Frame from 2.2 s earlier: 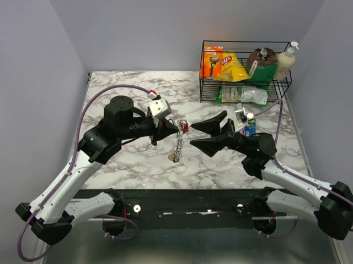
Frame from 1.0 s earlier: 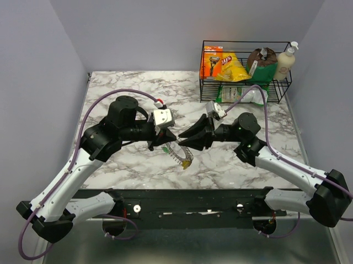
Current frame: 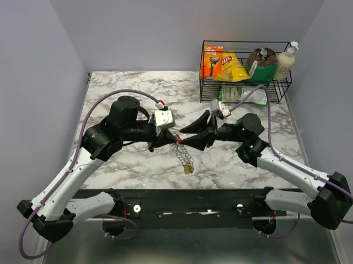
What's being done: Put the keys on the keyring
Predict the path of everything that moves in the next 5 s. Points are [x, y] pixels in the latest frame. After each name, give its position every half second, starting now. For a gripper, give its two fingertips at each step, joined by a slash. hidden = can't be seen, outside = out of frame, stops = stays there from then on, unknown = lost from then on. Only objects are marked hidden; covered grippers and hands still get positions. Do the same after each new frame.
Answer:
large metal keyring with tagged keys: [181, 153] [180, 150] [181, 152] [180, 154] [186, 151] [185, 151] [187, 150] [189, 149] stops
robot's left gripper: [177, 140]/[177, 140] [177, 141]/[177, 141] [178, 141]/[178, 141] [172, 126]/[177, 138] [175, 125]/[181, 138] [180, 127]/[184, 139] [183, 130]/[185, 137] [184, 132]/[185, 138] [186, 135]/[186, 137] stops
robot's right gripper: [180, 141]/[180, 131] [179, 143]/[178, 134] [178, 141]/[178, 141] [179, 140]/[179, 140] [187, 138]/[187, 138] [188, 136]/[188, 136] [188, 136]/[188, 136] stops

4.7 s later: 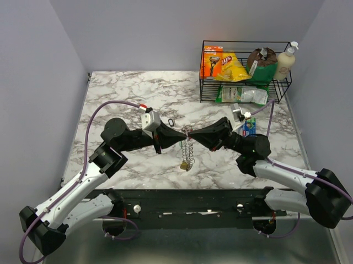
large metal keyring with tagged keys: [188, 147] [188, 147] [188, 147] [187, 149] [188, 149] [189, 148] [190, 148] [190, 147] [187, 146] [181, 147] [177, 150]
robot's left gripper: [187, 136]/[187, 136] [187, 132]/[187, 135] [181, 128]/[184, 137] [185, 129]/[187, 135] [186, 130]/[188, 135] [188, 130]/[189, 135] [188, 129]/[190, 136] [189, 133]/[189, 133] [187, 134]/[187, 134] [179, 134]/[179, 134] [176, 139]/[176, 139]
robot's right gripper: [189, 133]/[189, 133] [188, 134]/[188, 134] [188, 134]/[188, 134] [189, 134]/[189, 134] [191, 133]/[191, 133] [191, 133]/[191, 133] [192, 133]/[192, 133] [192, 133]/[192, 133] [192, 138]/[192, 131] [197, 143]/[198, 122] [185, 148]/[184, 132]

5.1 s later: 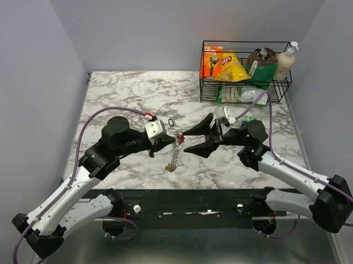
large metal keyring with tagged keys: [176, 151] [179, 152] [180, 152] [182, 152] [183, 153] [180, 153] [173, 148] [164, 143] [165, 139] [153, 131] [157, 133]
robot's left gripper: [176, 140]/[176, 140] [179, 139]/[179, 139] [180, 140]/[180, 140] [177, 138]/[180, 146] [180, 141]/[181, 142] [181, 142]/[181, 142] [179, 144]/[179, 144] [161, 133]/[161, 133] [160, 128]/[160, 128] [152, 120]/[152, 120] [153, 120]/[153, 120]
robot's right gripper: [184, 148]/[183, 133] [181, 146]/[180, 136] [180, 139]/[180, 139] [179, 139]/[179, 139] [180, 141]/[180, 141] [181, 143]/[180, 134] [187, 137]/[191, 118] [188, 118]/[196, 111] [175, 107]/[185, 103] [170, 109]/[181, 108] [166, 110]/[176, 110]

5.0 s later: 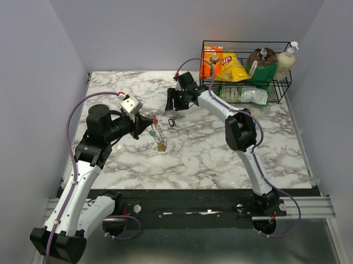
key with black tag: [172, 122] [172, 122] [171, 126] [179, 140] [182, 145] stops
robot's right gripper: [166, 110]/[175, 110] [169, 117]/[175, 117] [170, 124]/[172, 124] [176, 139]/[178, 138] [177, 133]/[184, 132] [176, 144]/[183, 143] [174, 144]/[178, 144] [172, 141]/[176, 140] [175, 142]/[180, 141] [176, 142]/[178, 142] [175, 142]/[177, 141]

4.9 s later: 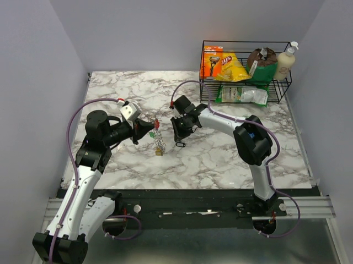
large metal keyring with tagged keys: [158, 137] [158, 137] [158, 137] [158, 137] [158, 138] [159, 143] [162, 150] [162, 150] [162, 149] stops
key with black tag: [180, 144] [180, 145] [180, 146] [180, 146] [181, 146] [179, 150] [177, 150] [175, 146] [171, 142] [164, 142] [164, 143]
robot's left gripper: [154, 125]/[154, 125] [154, 125]/[154, 125] [154, 125]/[154, 125] [154, 125]/[154, 125] [154, 125]/[154, 125] [156, 133]/[156, 133] [159, 140]/[159, 140] [160, 142]/[160, 142] [159, 138]/[159, 138] stops
robot's right gripper: [175, 141]/[177, 141] [175, 143]/[178, 142] [175, 144]/[178, 144] [177, 146]/[177, 146] [179, 146]/[179, 146] [181, 148]/[181, 148] [177, 147]/[177, 147] [177, 143]/[177, 143] [168, 140]/[168, 140] [163, 139]/[163, 139] [162, 139]/[162, 139]

